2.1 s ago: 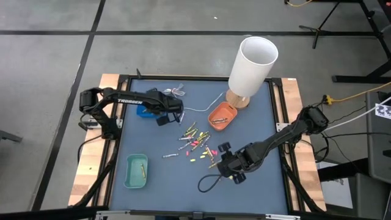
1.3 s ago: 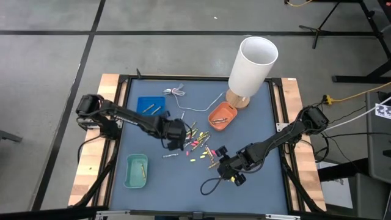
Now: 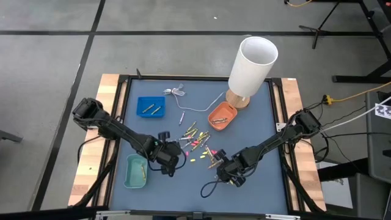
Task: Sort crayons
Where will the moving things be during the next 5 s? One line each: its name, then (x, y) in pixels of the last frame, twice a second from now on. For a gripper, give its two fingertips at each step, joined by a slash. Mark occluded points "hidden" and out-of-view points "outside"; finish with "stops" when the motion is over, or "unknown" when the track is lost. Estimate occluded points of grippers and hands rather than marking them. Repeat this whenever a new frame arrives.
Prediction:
robot's left gripper: (175, 151)/(176, 154) (178, 155)/(178, 159) (183, 154)/(184, 161) (190, 149)/(192, 155) (191, 147)/(193, 153) (192, 149)/(192, 151) (192, 150)/(192, 150) (190, 151)/(190, 152) (174, 159)/(174, 159) (139, 164)/(139, 165) (130, 165)/(131, 166)
robot's right gripper: (222, 170)/(222, 170) (215, 169)/(215, 169) (208, 152)/(208, 152) (198, 147)/(198, 147) (195, 148)/(195, 147) (195, 148)/(195, 148) (195, 149)/(195, 148) (195, 153)/(194, 151) (196, 156)/(194, 148) (198, 156)/(196, 149) (206, 155)/(204, 148)

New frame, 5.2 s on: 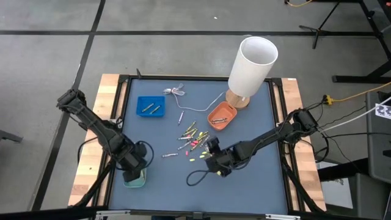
robot's left gripper: (130, 165)/(130, 167) (141, 157)/(143, 161) (157, 158)/(158, 162) (168, 159)/(168, 163) (178, 160)/(178, 164) (184, 156)/(184, 160) (185, 152)/(186, 156) (185, 153)/(185, 156) (185, 154)/(185, 155) (185, 155)/(185, 155) (184, 157)/(184, 158)
robot's right gripper: (211, 160)/(208, 153) (218, 165)/(215, 158) (223, 165)/(220, 159) (222, 162)/(222, 162) (214, 162)/(214, 162) (197, 152)/(197, 151) (192, 149)/(192, 148) (189, 149)/(189, 149) (189, 150)/(189, 149) (189, 150)/(189, 150) (190, 155)/(188, 149)

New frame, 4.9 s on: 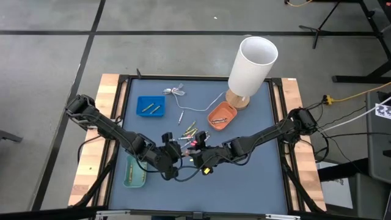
pink crayon: hidden (170, 155) (170, 155) (170, 155) (170, 155) (170, 155) (170, 155) (170, 155) (170, 155) (171, 155) (179, 148)
robot's left gripper: (185, 155)/(185, 156) (159, 171)/(159, 171) (132, 169)/(132, 170) (133, 165)/(133, 169) (152, 156)/(153, 161) (167, 150)/(168, 153) (168, 151)/(169, 154) (166, 154)/(167, 157) (165, 154)/(166, 156) (167, 156)/(167, 156) (178, 156)/(178, 156)
robot's right gripper: (189, 154)/(188, 149) (195, 155)/(193, 149) (196, 154)/(195, 148) (196, 154)/(195, 148) (196, 154)/(195, 148) (198, 154)/(196, 148) (213, 148)/(211, 142) (221, 145)/(220, 139) (217, 148)/(217, 142) (221, 151)/(222, 145) (222, 151)/(224, 146)

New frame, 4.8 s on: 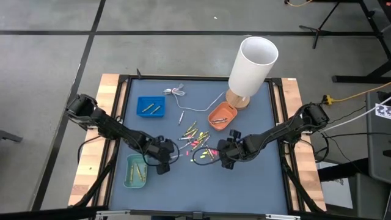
pink crayon: (172, 157) (190, 135) (206, 117) (214, 112) (220, 113) stops
robot's left gripper: (172, 159)/(172, 159) (193, 141)/(193, 141) (207, 117)/(207, 117) (213, 116)/(213, 116) (219, 117)/(219, 117) (218, 115)/(219, 118) (210, 112)/(212, 116) (195, 121)/(197, 124) (193, 124)/(195, 127) (193, 126)/(193, 126) (191, 121)/(191, 121)
robot's right gripper: (222, 151)/(224, 146) (222, 151)/(224, 146) (222, 151)/(224, 146) (222, 151)/(224, 146) (221, 152)/(223, 146) (221, 151)/(223, 146) (221, 151)/(223, 146) (221, 151)/(223, 146) (220, 151)/(222, 146) (219, 152)/(221, 146) (215, 153)/(216, 148)

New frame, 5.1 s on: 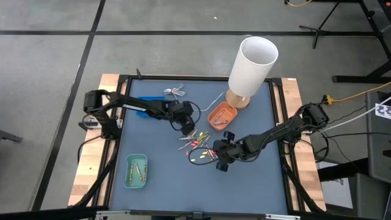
robot's left gripper: (189, 118)/(190, 119) (167, 108)/(167, 108) (149, 101)/(150, 102) (146, 104)/(147, 106) (149, 104)/(150, 106) stops
robot's right gripper: (214, 153)/(215, 148) (209, 152)/(210, 146) (201, 145)/(202, 139) (204, 144)/(203, 138) (206, 142)/(205, 136) (207, 143)/(205, 137) (208, 142)/(205, 137) (208, 144)/(206, 139) (210, 146)/(208, 142) (210, 144)/(209, 144) (206, 143)/(205, 142)

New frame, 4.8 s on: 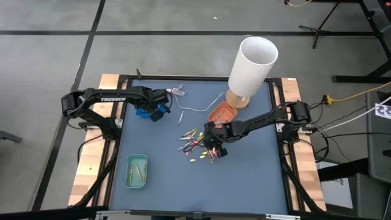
robot's left gripper: (151, 104)/(152, 106) (151, 104)/(152, 106) (151, 104)/(152, 106) (151, 104)/(152, 106) (159, 98)/(161, 100) (174, 105)/(176, 107) (184, 111)/(185, 113) (184, 113)/(187, 117) (182, 115)/(186, 118) (183, 115)/(185, 118) (185, 117)/(185, 117)
robot's right gripper: (208, 144)/(208, 143) (205, 141)/(205, 140) (212, 129)/(212, 128) (224, 116)/(223, 115) (226, 114)/(226, 112) (228, 116)/(227, 111) (233, 116)/(233, 110) (241, 123)/(240, 118) (237, 134)/(236, 128) (223, 147)/(223, 142) (214, 154)/(213, 148)

